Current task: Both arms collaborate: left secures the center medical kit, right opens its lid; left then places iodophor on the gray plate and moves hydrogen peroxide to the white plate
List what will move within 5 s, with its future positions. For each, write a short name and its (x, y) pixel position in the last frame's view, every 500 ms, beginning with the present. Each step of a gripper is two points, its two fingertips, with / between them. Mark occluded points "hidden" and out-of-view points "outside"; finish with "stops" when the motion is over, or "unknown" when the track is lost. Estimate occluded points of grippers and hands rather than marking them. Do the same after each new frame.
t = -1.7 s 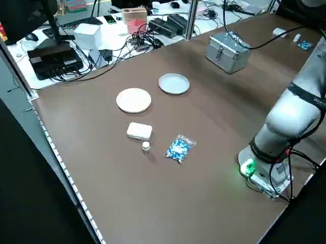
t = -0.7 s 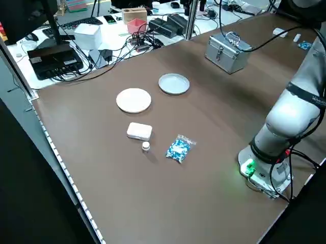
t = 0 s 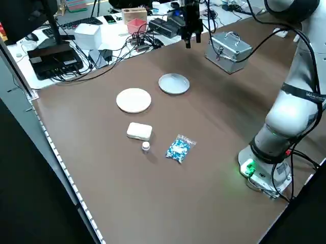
left gripper: (188, 48)/(199, 42) (194, 48)/(204, 47) (200, 49)/(209, 52) (204, 50)/(214, 56) (205, 53)/(217, 59) (208, 54)/(221, 59) (213, 54)/(224, 59) (215, 55)/(224, 59) (216, 56)/(222, 58) stops
right gripper: outside outside outside (238, 31)/(244, 33) (237, 34)/(246, 38) (235, 34)/(244, 38) (232, 34)/(242, 37) stops

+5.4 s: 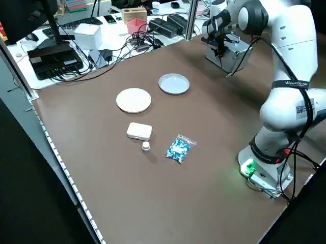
right gripper: (231, 34)/(240, 38) (230, 34)/(239, 38) (230, 34)/(239, 39) (230, 35)/(238, 40) (229, 37)/(238, 42) (230, 37)/(237, 41) (231, 36)/(236, 39) (232, 35)/(236, 37) (234, 33)/(237, 35) (235, 31)/(239, 33) (238, 27)/(242, 29)

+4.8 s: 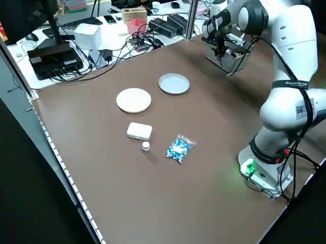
silver metal medical kit: (229, 50) (231, 47) (232, 45) (234, 44) stops
left gripper: (217, 56)/(221, 58) (217, 56)/(221, 58) (217, 56)/(221, 58) (217, 56)/(221, 58) (217, 56)/(221, 58) (216, 56)/(221, 58) (213, 54)/(221, 59) (211, 50)/(222, 55) (218, 47)/(229, 52) (226, 43)/(237, 49) (232, 42)/(243, 47)
right gripper: (236, 29)/(239, 32) (242, 22)/(245, 25) (247, 21)/(250, 23) (252, 19)/(255, 22) (253, 20)/(257, 22) (253, 20)/(259, 23) (253, 19)/(261, 23) (255, 15)/(263, 19) outside outside outside

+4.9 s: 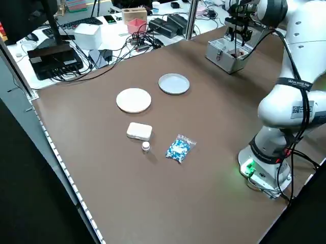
brown iodophor bottle with orange cap: (237, 54) (237, 54) (237, 54) (237, 54) (237, 54) (237, 54) (237, 54) (237, 54) (237, 52) (231, 39) (223, 23)
left gripper: (232, 41)/(243, 46) (234, 44)/(243, 50) (235, 47)/(243, 53) (235, 48)/(242, 54) (235, 50)/(242, 55) (236, 51)/(242, 56) (237, 52)/(242, 56) (238, 52)/(241, 55) (237, 49)/(241, 53) (232, 36)/(236, 40) (225, 20)/(229, 24)

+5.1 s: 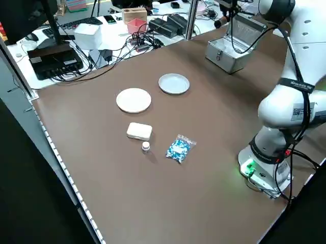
brown iodophor bottle with orange cap: (222, 21) (208, 22) (196, 23) (189, 28) (184, 35) (179, 43) (178, 55) (176, 67) (176, 73) (178, 77) (177, 79)
left gripper: (224, 17)/(228, 21) (211, 17)/(215, 21) (200, 19)/(204, 22) (192, 24)/(196, 27) (186, 31)/(190, 34) (180, 39)/(185, 42) (178, 51)/(182, 55) (175, 64)/(179, 67) (175, 70)/(180, 73) (176, 74)/(181, 77) (175, 74)/(181, 79)

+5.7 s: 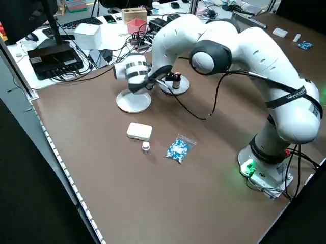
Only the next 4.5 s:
left gripper: (174, 75)/(180, 80) (179, 52)/(184, 64) (190, 41)/(194, 51) (201, 30)/(205, 39) (211, 27)/(212, 36) (221, 26)/(220, 34) (224, 29)/(222, 36) (225, 34)/(223, 40) (227, 39)/(225, 44) (228, 43)/(225, 48)

